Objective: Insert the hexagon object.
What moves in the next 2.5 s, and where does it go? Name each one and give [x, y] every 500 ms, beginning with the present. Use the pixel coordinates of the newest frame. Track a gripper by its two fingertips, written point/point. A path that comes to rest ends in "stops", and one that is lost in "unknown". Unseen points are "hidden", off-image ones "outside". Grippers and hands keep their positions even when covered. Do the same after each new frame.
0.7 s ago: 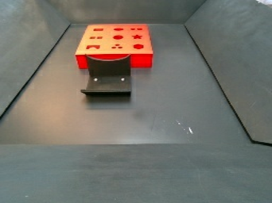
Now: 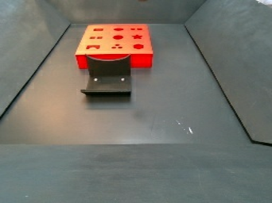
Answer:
brown hexagonal peg: [143, 0] [135, 8] [135, 19] [136, 26] [138, 30] [139, 34]
robot gripper: outside outside [130, 17]/[142, 19] [131, 19]/[142, 22] [133, 23]/[144, 26] [134, 27]/[145, 31]

